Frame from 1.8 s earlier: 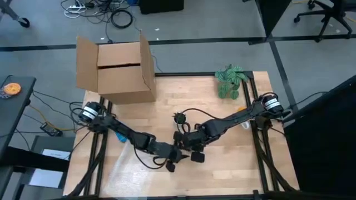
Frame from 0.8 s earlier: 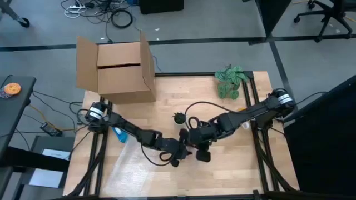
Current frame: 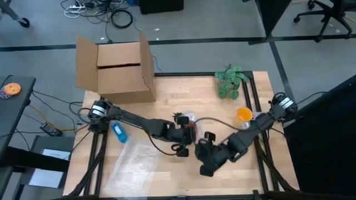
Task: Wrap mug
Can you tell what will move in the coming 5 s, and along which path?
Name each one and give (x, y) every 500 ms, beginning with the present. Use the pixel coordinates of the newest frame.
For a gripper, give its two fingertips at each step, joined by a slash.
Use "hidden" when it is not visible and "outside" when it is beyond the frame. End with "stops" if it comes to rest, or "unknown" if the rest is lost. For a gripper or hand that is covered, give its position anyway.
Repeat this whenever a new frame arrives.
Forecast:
red mug: (189, 128) (185, 131) (184, 138) (184, 143) (182, 145) (178, 151) (174, 159) (173, 164) (172, 169) (173, 171) (177, 167)
bubble wrap sheet: (189, 125) (184, 127) (182, 134) (183, 139) (182, 142) (178, 148) (174, 157) (173, 162) (172, 167) (173, 170) (175, 168)
left gripper: (191, 133)/(190, 128) (187, 134)/(186, 128) (186, 142)/(185, 137) (185, 147)/(185, 141) (183, 149)/(184, 144) (177, 155)/(179, 151) (170, 163)/(173, 158) (169, 167)/(172, 163) (167, 172)/(171, 168) (168, 174)/(171, 170) (171, 171)/(175, 167)
right gripper: (197, 153)/(197, 144) (191, 166)/(191, 156) (193, 155)/(194, 144) (193, 161)/(194, 153) (187, 157)/(189, 153) (186, 154)/(188, 152) (186, 163)/(187, 161) (184, 164)/(184, 163) (181, 166)/(180, 164) (180, 166)/(178, 164) (179, 163)/(178, 161)

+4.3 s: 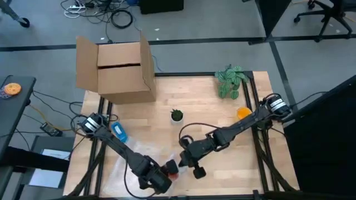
red mug: (172, 172) (175, 169) (179, 165) (179, 164) (178, 163) (177, 162) hidden hidden hidden hidden hidden
bubble wrap sheet: (172, 171) (174, 169) (177, 167) (177, 167) (177, 167) (177, 167) (176, 166) (176, 162) (176, 161) (177, 161) (181, 159)
left gripper: (166, 175)/(170, 171) (170, 172)/(173, 168) (174, 169)/(177, 165) (172, 171)/(176, 166) (164, 174)/(169, 167) (157, 181)/(163, 174) (159, 174)/(163, 167) (169, 166)/(171, 159) (172, 161)/(173, 157) (174, 161)/(174, 158) (175, 158)/(176, 156)
right gripper: (180, 167)/(179, 165) (179, 164)/(178, 162) (179, 162)/(178, 160) (181, 161)/(180, 159) (181, 162)/(180, 161) (176, 162)/(175, 160) (174, 165)/(173, 162) (175, 164)/(172, 159) (177, 164)/(175, 154) (172, 164)/(171, 153) (180, 162)/(179, 152)

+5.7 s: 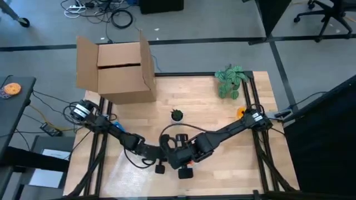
bubble wrap sheet: (186, 157) (190, 156) (190, 153) (190, 152) (191, 151) stops
left gripper: (179, 155)/(179, 153) (181, 152)/(181, 150) (182, 151)/(182, 149) (183, 150)/(183, 148) (183, 149)/(183, 147) stops
right gripper: (180, 162)/(179, 152) (187, 161)/(186, 152) (186, 157)/(185, 149) (186, 155)/(186, 149) (186, 153)/(186, 149) (187, 152)/(187, 149) (187, 152)/(187, 148) (190, 154)/(190, 145) stops

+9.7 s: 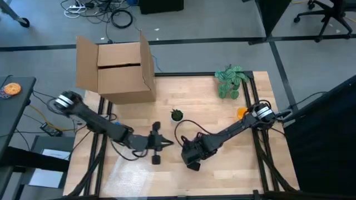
red mug: hidden hidden hidden hidden (161, 116) (160, 75) (163, 56) (171, 78) (180, 88) (189, 98) (194, 102)
bubble wrap sheet: (193, 151) (188, 151) (182, 149) (173, 136) (165, 123) (162, 78) (163, 58) (170, 80) (180, 90) (190, 101) (194, 104)
cardboard box: (118, 71) (118, 71) (121, 70) (134, 69) (147, 69) (155, 75) (164, 83) (173, 88) (180, 90) (186, 92) (190, 93)
small succulent in white pot: (177, 117) (177, 117) (177, 117) (177, 117) (177, 117) (179, 120) (183, 124) (188, 128) (193, 131) (197, 135) (200, 137)
left gripper: (174, 144)/(174, 142) (148, 103)/(146, 101) (131, 72)/(128, 69) (152, 79)/(150, 76) (172, 86)/(171, 84) (173, 96)/(172, 94) (160, 99)/(160, 97) (147, 93)/(147, 91) (151, 93)/(151, 92) (155, 94)/(155, 92) (158, 95)/(157, 93)
right gripper: (189, 149)/(190, 147) (184, 150)/(184, 147) (178, 148)/(178, 145) (171, 138)/(171, 135) (164, 128)/(164, 124) (160, 86)/(161, 82) (161, 66)/(163, 63) (170, 87)/(170, 84) (181, 97)/(180, 94) (191, 107)/(190, 104) (195, 111)/(193, 107)

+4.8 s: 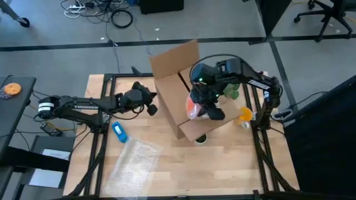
bubble wrap sheet: (196, 107) (192, 101) (191, 100) hidden hidden hidden hidden hidden hidden hidden hidden
cardboard box: (190, 93) (189, 93) (189, 93) (188, 93) (187, 93) (185, 93) (185, 93) (185, 93) (184, 93) (181, 89) (178, 81)
left gripper: (157, 94)/(157, 93) (158, 95)/(157, 94) (158, 96)/(157, 95) (157, 96)/(156, 95) (156, 96)/(156, 94) (155, 96)/(155, 94) (154, 114)/(154, 112) (154, 142)/(155, 141) (163, 147)/(163, 146) (171, 135)/(170, 133) (161, 138)/(161, 136)
right gripper: (198, 113)/(196, 110) (189, 107)/(188, 104) (187, 105)/(186, 102) (185, 105)/(184, 101) (182, 106)/(181, 99) (180, 107)/(179, 98) (181, 108)/(180, 94) (196, 140)/(193, 127) (201, 151)/(199, 143) (196, 135)/(195, 131) (192, 136)/(192, 130)

